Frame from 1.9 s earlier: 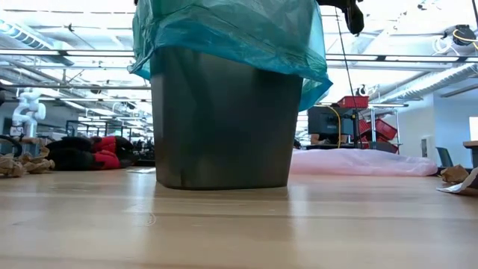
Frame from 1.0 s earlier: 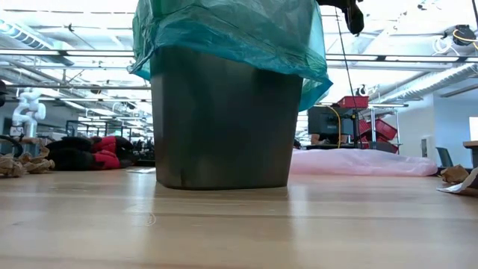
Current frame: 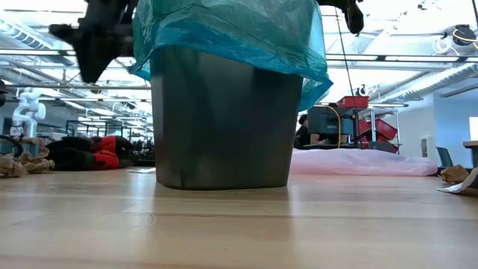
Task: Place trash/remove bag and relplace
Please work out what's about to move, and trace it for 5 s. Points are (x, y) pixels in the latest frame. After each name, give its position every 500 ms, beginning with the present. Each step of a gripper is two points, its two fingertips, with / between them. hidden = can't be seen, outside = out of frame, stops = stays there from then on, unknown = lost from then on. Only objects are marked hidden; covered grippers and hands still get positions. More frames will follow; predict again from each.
crumpled brown paper: (36, 162) (36, 162) (36, 162) (36, 162) (36, 162) (36, 162) (39, 163) (52, 162) (108, 129) hidden hidden
robot's left gripper: (88, 82)/(93, 83) (65, 91)/(65, 91) (55, 117)/(56, 117) (87, 126)/(87, 126) (78, 116)/(78, 116) (59, 127)/(59, 126) (51, 151)/(45, 148) (50, 159)/(50, 159) (103, 119)/(103, 119) (159, 55)/(159, 55) outside

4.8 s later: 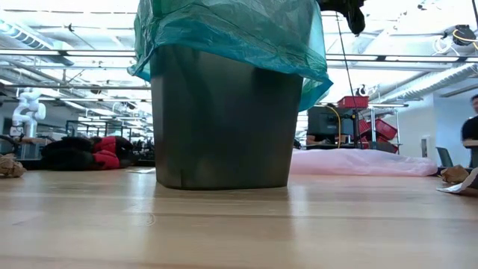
black trash bin with green bag: (228, 90) (228, 90) (228, 90) (228, 90) (228, 90) (225, 86) (222, 82) (231, 100) (234, 112) (230, 114) (230, 114)
robot's left gripper: (186, 11)/(186, 11) outside outside outside (13, 50)/(13, 50) (13, 109)/(11, 108) (1, 136)/outside outside outside (53, 76)/(53, 76) outside
robot's right gripper: (308, 8)/(308, 8) (306, 13)/(306, 13) (305, 16)/(305, 16) (303, 18)/(303, 18) (302, 21)/(302, 21) (301, 20)/(301, 20) (301, 20)/(301, 20) (301, 17)/(301, 17) stops

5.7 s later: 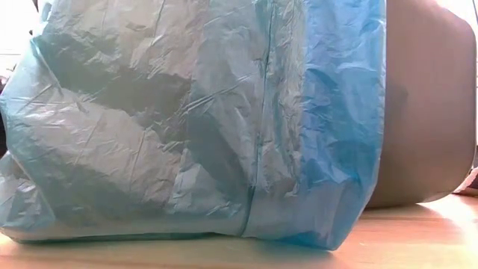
black trash bin with green bag: (230, 114) (230, 114) (230, 114) (230, 114) (230, 114) (230, 114) (230, 114) (230, 114) (235, 114) (240, 114) (241, 112)
robot's left gripper: outside (22, 132)/(22, 132) (24, 137)/(26, 138) outside (52, 157)/(52, 157) outside outside outside (143, 32)/(143, 32) (170, 43)/(170, 43) (167, 42)/(167, 42)
robot's right gripper: (300, 10)/(300, 10) (300, 10)/(300, 10) (300, 9)/(300, 9) (300, 9)/(300, 9) (300, 9)/(300, 9) (300, 9)/(300, 9) (299, 8)/(299, 8) (300, 4)/(300, 4) (300, 2)/(300, 2) (365, 59)/(365, 59) (406, 52)/(406, 52)

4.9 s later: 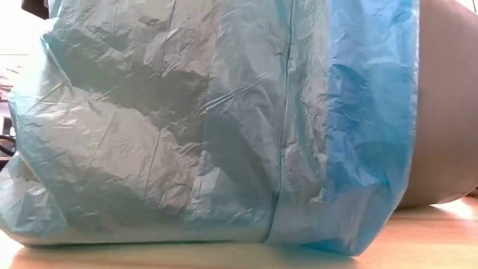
black trash bin with green bag: (245, 114) (228, 106) (215, 69) (164, 53) (179, 71) (174, 72) (157, 64) (162, 74) (183, 85) (214, 97) (243, 107)
robot's left gripper: (164, 40)/(164, 40) (173, 37)/(173, 37) outside outside outside outside outside outside outside (181, 1)/outside (183, 7)/outside
robot's right gripper: (400, 48)/(400, 48) (396, 35)/(396, 35) (376, 52)/(376, 52) (307, 85)/(307, 85) (290, 129)/(297, 137) (275, 112)/(289, 132) (274, 107)/(289, 128) (260, 105)/(273, 129) (259, 105)/(266, 122) (269, 52)/(270, 63) (282, 17)/(280, 36)

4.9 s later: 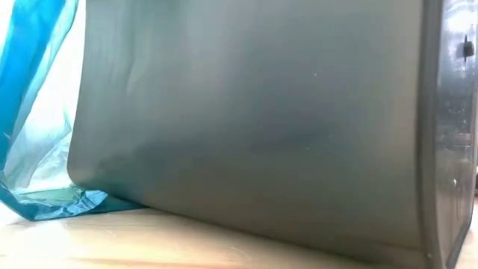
black trash bin with green bag: (239, 106) (258, 108) (260, 108) (252, 106) (229, 99) (205, 92) (192, 88) stops
crumpled brown paper: hidden hidden hidden hidden hidden hidden (455, 175) (455, 175) (455, 175) (452, 175) (367, 91)
robot's left gripper: outside (194, 26)/(202, 1) (219, 14)/outside outside outside (206, 40)/(207, 38) (214, 26)/outside outside outside outside (190, 0)/(190, 0)
robot's right gripper: (280, 18)/(279, 36) (283, 19)/(282, 38) (285, 17)/(283, 37) (284, 12)/(282, 31) (286, 6)/(284, 25) (286, 6)/(284, 25) (289, 4)/(286, 24) (347, 16)/(345, 36) (457, 111)/(460, 118) (448, 177)/(462, 180) (394, 145)/(395, 145)

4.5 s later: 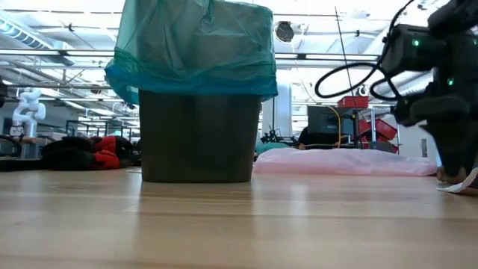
crumpled brown paper: (452, 175) (367, 91) (280, 14) hidden hidden hidden hidden hidden hidden hidden hidden
brown and white cardboard scrap: (468, 184) (468, 184) (468, 184) (468, 184) (468, 184) (468, 184) (468, 184) (417, 183) (353, 182) (301, 181) (300, 181)
robot's left gripper: outside (190, 0)/(190, 0) outside outside outside outside outside outside outside stops
robot's right gripper: (448, 177)/(462, 180) (394, 145)/(395, 145) (283, 6)/(283, 6) (228, 26)/(234, 36) outside/(284, 4) outside/(423, 6) outside (452, 174)/outside (399, 127)/(399, 127) (329, 11)/(329, 11) (305, 5)/(311, 34)

